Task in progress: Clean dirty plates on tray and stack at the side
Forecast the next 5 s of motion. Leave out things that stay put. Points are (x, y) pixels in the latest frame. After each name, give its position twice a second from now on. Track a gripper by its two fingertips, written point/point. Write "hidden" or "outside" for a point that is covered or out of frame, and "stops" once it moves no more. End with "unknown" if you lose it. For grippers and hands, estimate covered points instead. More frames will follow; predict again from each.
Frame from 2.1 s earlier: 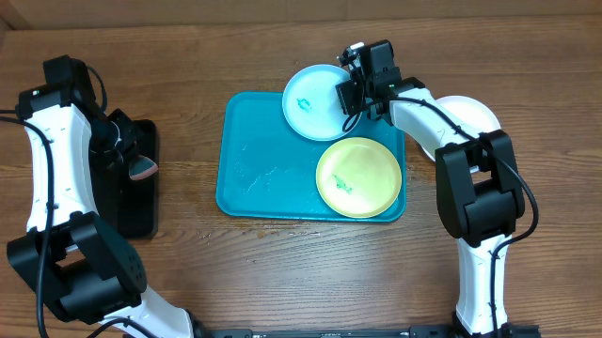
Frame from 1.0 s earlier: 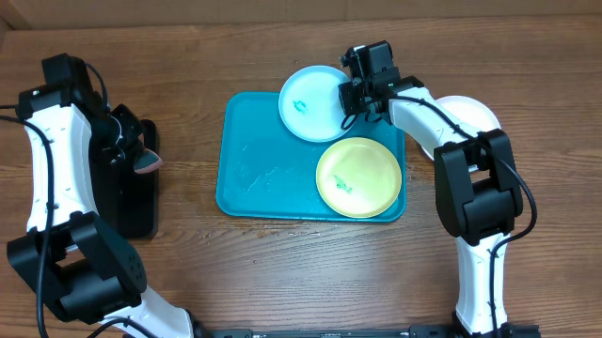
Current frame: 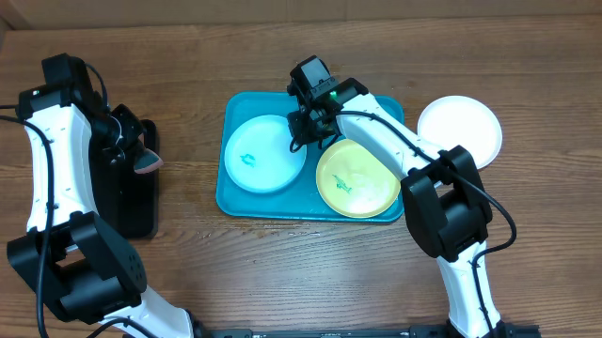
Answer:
pink and dark green sponge: (145, 159) (169, 157) (203, 155) (234, 152) (255, 147) (268, 155) (261, 157) (266, 158) (270, 154) stops
robot's left gripper: (141, 149)/(141, 148) (141, 149)/(141, 149) (178, 144)/(178, 144) (241, 138)/(241, 138) (256, 130)/(256, 130) (269, 144)/(269, 144) (260, 145)/(260, 145) (264, 146)/(265, 146) (269, 137)/(269, 137) (256, 144)/(266, 141) (258, 138)/(268, 135)
robot's right gripper: (300, 133)/(304, 132) (292, 130)/(304, 126) (298, 137)/(298, 137) (300, 142)/(300, 142) (307, 144)/(308, 144) stops

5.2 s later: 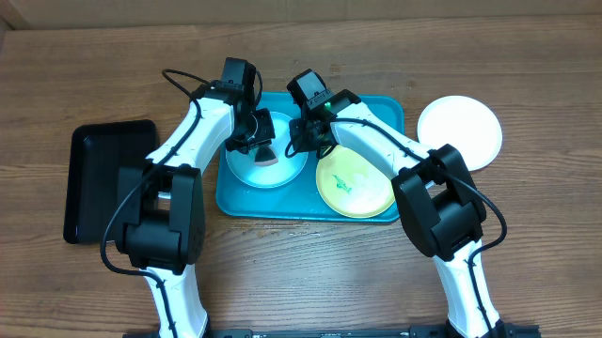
light blue plate: (267, 149) (267, 149) (266, 150) (264, 150) (263, 150) (262, 152) (254, 138) (247, 114) (267, 97) (329, 101) (448, 100)
pink and dark green sponge: (264, 153) (272, 149) (263, 152) (244, 143) (253, 147) (241, 155) (191, 149) (139, 145) (123, 156) (128, 155) (128, 154)
robot's left gripper: (259, 142)/(268, 139) (268, 141)/(268, 141) (263, 143)/(264, 143) (223, 144)/(223, 144) (264, 132)/(264, 132) (223, 150)/(223, 150) (195, 112)/(195, 112) (121, 143)/(121, 142) (112, 148)/(112, 148) (117, 146)/(118, 146) (117, 144)/(117, 144)
robot's right gripper: (306, 141)/(306, 141) (306, 141)/(306, 141) (306, 141)/(306, 141) (304, 142)/(304, 142) (304, 142)/(304, 142) (304, 143)/(304, 143) (301, 137)/(301, 137) (274, 85)/(274, 85) (263, 79)/(263, 79) (365, 84)/(365, 84) (490, 112)/(490, 112)

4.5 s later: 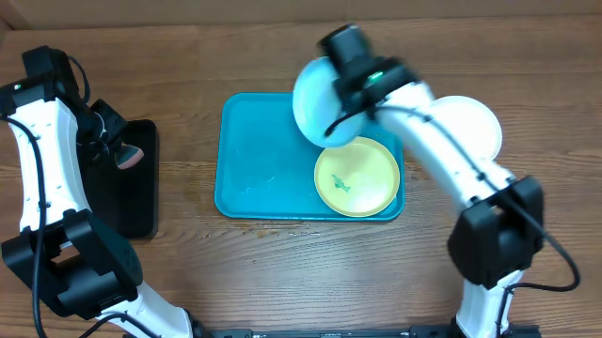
light blue plate: (329, 101) (448, 100) (460, 132) stops
yellow plate: (357, 177) (357, 177) (357, 177) (357, 177) (357, 177) (357, 177) (344, 174) (313, 168) (301, 164) stops
pink and dark green sponge: (128, 155) (128, 154) (128, 154) (129, 154) (130, 153) (130, 153) (133, 150) (184, 139) (237, 142) (291, 154) (296, 160)
robot's left gripper: (117, 146)/(118, 146) (117, 144)/(117, 144) (117, 144)/(117, 144) (118, 144)/(118, 144) (119, 144)/(119, 144) (119, 144)/(119, 144) (123, 141)/(123, 141) (176, 126)/(176, 126) (251, 133)/(251, 133) (288, 142)/(289, 141) (298, 155)/(308, 152)
robot's right gripper: (365, 84)/(365, 84) (490, 112)/(490, 112) (496, 133)/(504, 137) (440, 127)/(456, 132) (373, 148)/(393, 140) (380, 163)/(397, 157) (377, 161)/(379, 161) (333, 156)/(340, 156) (336, 148)/(338, 148) (339, 154)/(340, 154) (339, 154)/(339, 154)

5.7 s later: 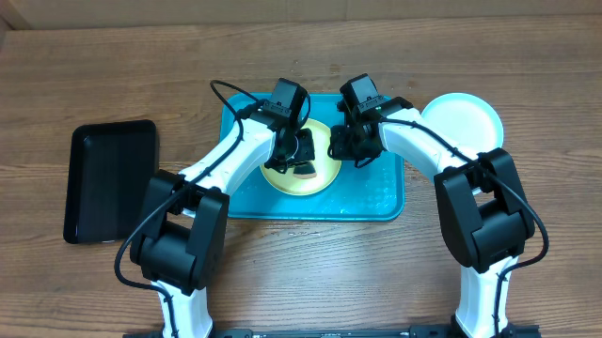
pink and dark green sponge: (304, 168) (301, 164) (299, 160) (285, 161) (277, 159) (305, 157) (282, 170) (242, 156) (172, 156) (130, 165) (132, 175)
robot's left gripper: (298, 158)/(305, 157) (280, 158)/(280, 158) (285, 141)/(286, 141) (290, 154)/(290, 154) (261, 151)/(261, 151) (312, 148)/(312, 148) (303, 164)/(303, 164) (229, 155)/(229, 155) (164, 146)/(164, 146) (111, 158)/(111, 157) (119, 165)/(122, 163)

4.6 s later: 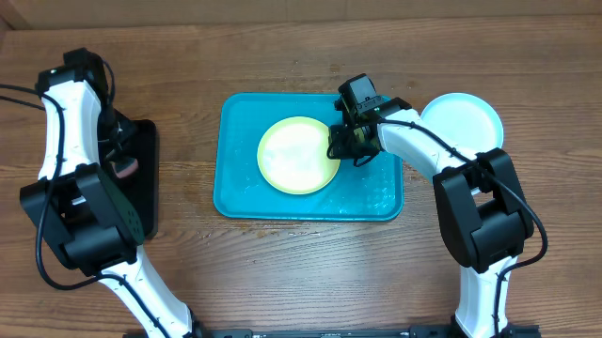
yellow plate: (298, 155) (299, 156) (309, 151) (308, 99) (297, 115) (287, 131) (401, 104) (472, 117) (461, 131) stops
pink and dark green sponge: (123, 166) (134, 177) stops
robot's left gripper: (116, 159)/(117, 158) (116, 170)/(119, 167) (102, 145)/(137, 114) (106, 143)/(141, 112) stops
robot's right gripper: (338, 151)/(338, 151) (338, 152)/(338, 152) (350, 134)/(350, 134) (345, 89)/(345, 89) (320, 81)/(320, 81) (321, 100)/(321, 100) (446, 104)/(446, 104) (514, 132)/(514, 132) (476, 127)/(511, 150) (467, 124)/(506, 147) (401, 167)/(446, 170)

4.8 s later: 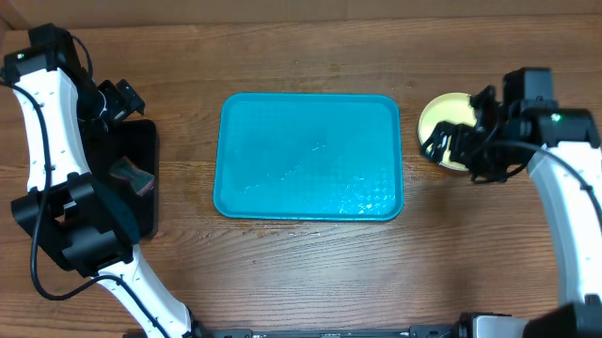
robot's left gripper: (106, 143)/(142, 112) (106, 143)/(142, 112) (106, 143)/(142, 112) (106, 143)/(142, 111) (106, 142)/(142, 111) (106, 142)/(142, 111) (106, 142)/(142, 111) (106, 142)/(142, 111) (106, 142)/(142, 111) (107, 140)/(144, 109) (150, 150)/(200, 139)
robot's right gripper: (421, 152)/(464, 165) (397, 199)/(444, 196) (403, 217)/(452, 215) (413, 205)/(462, 200) (440, 209)/(492, 201) (435, 189)/(485, 179) (434, 191)/(482, 186) stops

